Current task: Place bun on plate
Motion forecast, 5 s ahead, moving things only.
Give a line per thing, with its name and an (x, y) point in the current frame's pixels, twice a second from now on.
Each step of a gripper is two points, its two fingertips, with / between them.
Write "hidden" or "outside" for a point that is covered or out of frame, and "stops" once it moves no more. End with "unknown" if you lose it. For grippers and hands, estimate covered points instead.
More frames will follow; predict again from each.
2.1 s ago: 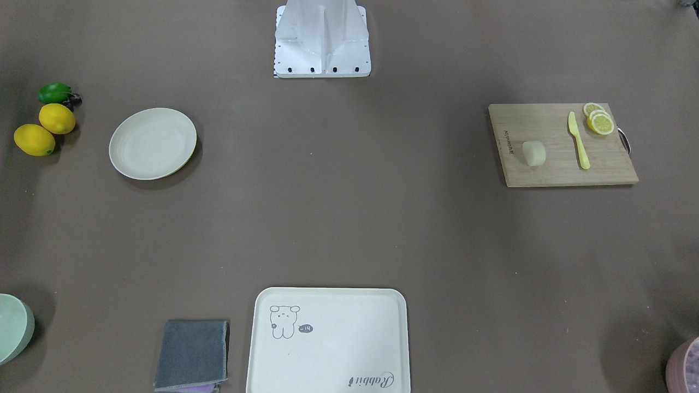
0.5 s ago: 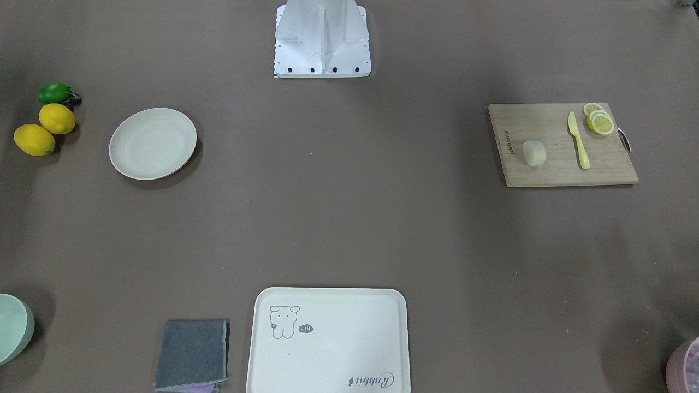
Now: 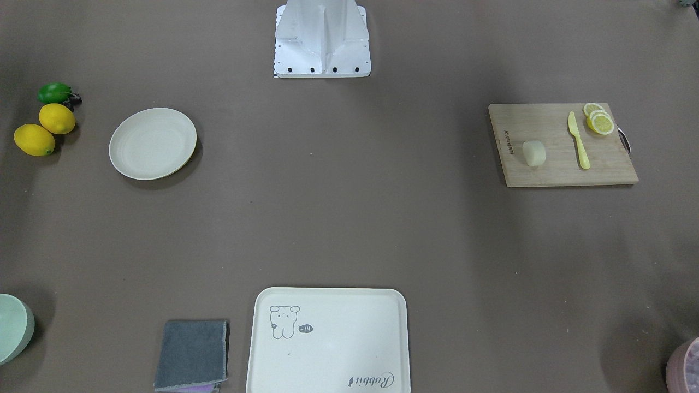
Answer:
round white plate: (153, 143) (153, 143) (153, 143) (153, 143) (153, 143) (153, 143) (153, 143) (154, 142) (190, 142) (251, 143) (283, 143)
robot's left gripper: outside outside outside outside outside outside outside outside outside (690, 140)/(655, 136) (610, 147)/(579, 147)
robot's right gripper: outside outside outside (6, 150)/outside (84, 154)/(56, 161) (117, 150)/(92, 158) (124, 149)/(105, 156) (122, 151)/(116, 153) (133, 153)/(131, 153) (218, 150)/(217, 151) (277, 140)/(275, 140)

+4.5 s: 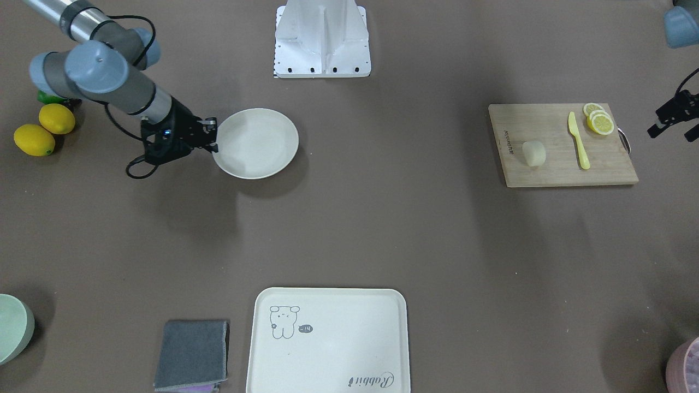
round white plate: (255, 143) (284, 144) (314, 144) (320, 146) stops
pale steamed bun: (533, 153) (533, 153) (533, 153) (531, 153) (502, 152) (461, 151) (418, 149) (373, 145) (327, 142) (318, 142) (320, 144)
robot's left gripper: (686, 141)/(651, 137) (605, 147)/(575, 147) (560, 151)/(531, 152) (540, 154)/(513, 154) (524, 154)/(516, 154) (487, 151)/(484, 151) (408, 146)/(403, 145) (337, 139)/(333, 138) (323, 140)/(313, 140) (331, 143)/(308, 142) (349, 141)/(312, 140)
robot's right gripper: (223, 150)/(222, 150) (278, 140)/(277, 140) (285, 145)/(284, 146) (287, 147)/(283, 147) (303, 142)/(273, 146) (306, 139)/(273, 144) (288, 150)/(254, 154) (208, 174)/(173, 180) (163, 186)/(126, 192) (140, 189)/(103, 195) (129, 189)/(92, 194)

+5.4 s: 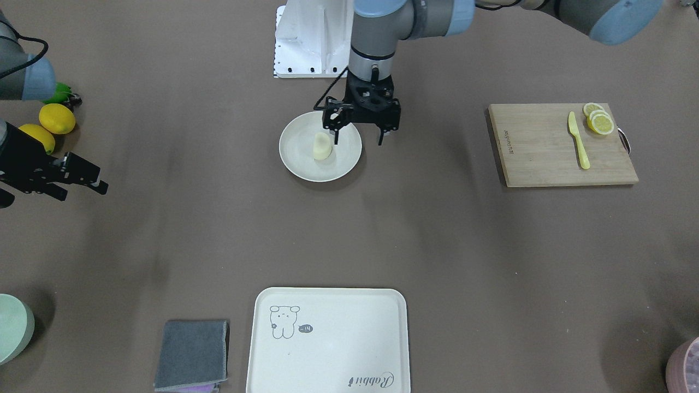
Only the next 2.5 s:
robot's left gripper: (415, 153)/(373, 151) (622, 187)/(575, 175) outside/(672, 155) outside/(684, 142) stops
robot's right gripper: (85, 191)/(47, 198) outside outside outside outside outside

